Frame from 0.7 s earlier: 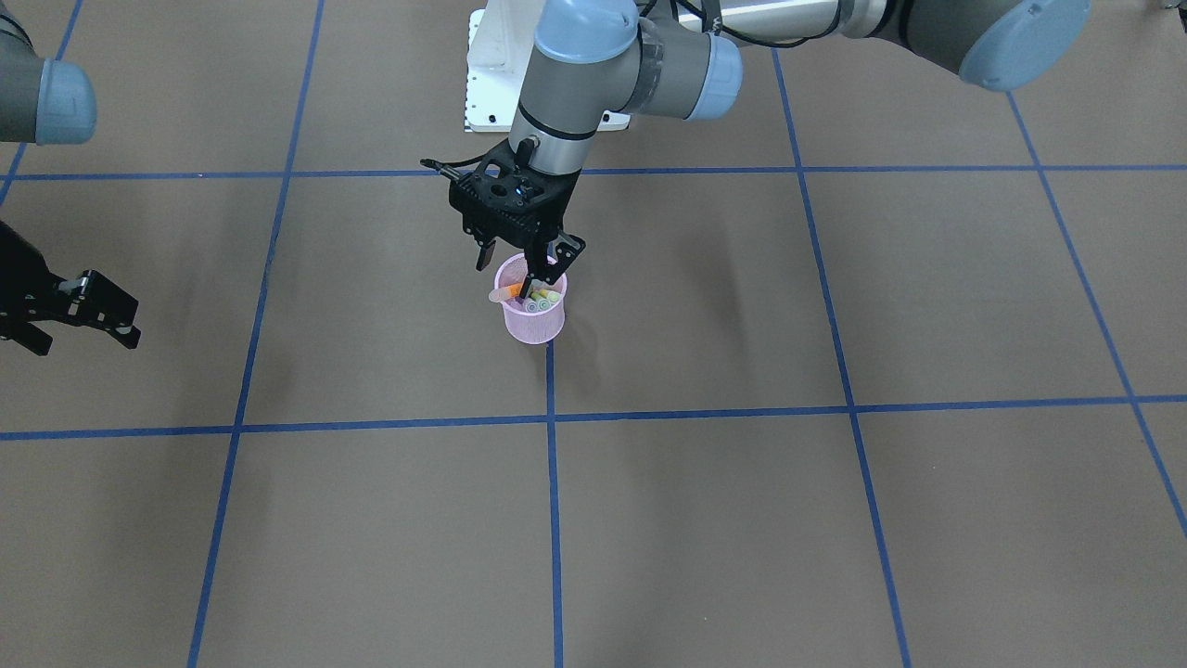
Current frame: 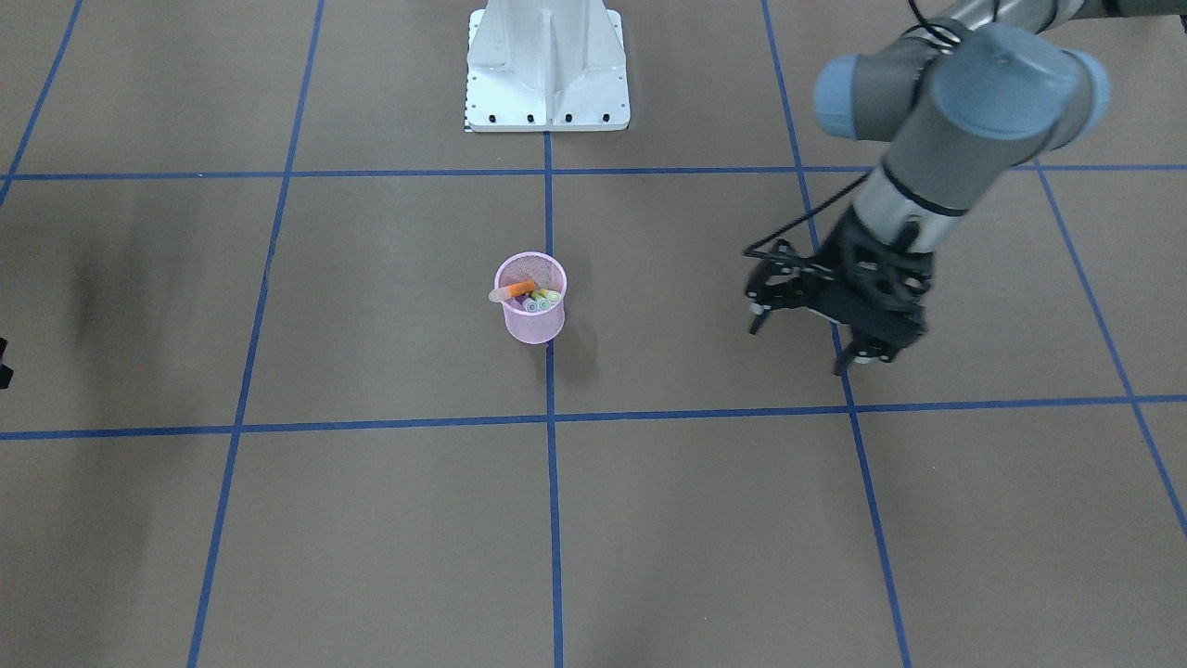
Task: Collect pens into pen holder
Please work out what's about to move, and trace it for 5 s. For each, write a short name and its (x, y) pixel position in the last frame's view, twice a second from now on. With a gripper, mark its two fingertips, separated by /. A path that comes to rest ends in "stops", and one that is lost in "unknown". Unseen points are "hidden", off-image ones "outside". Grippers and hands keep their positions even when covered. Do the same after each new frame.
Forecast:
robot's left gripper: (826, 369)/(751, 331) (1094, 383)/(1011, 363) (1173, 337)/(1102, 332) outside/(1158, 320) outside/(1170, 308) outside/(1175, 282) outside/(1177, 272) stops
robot's right gripper: (9, 383)/outside outside outside outside outside outside outside outside stops

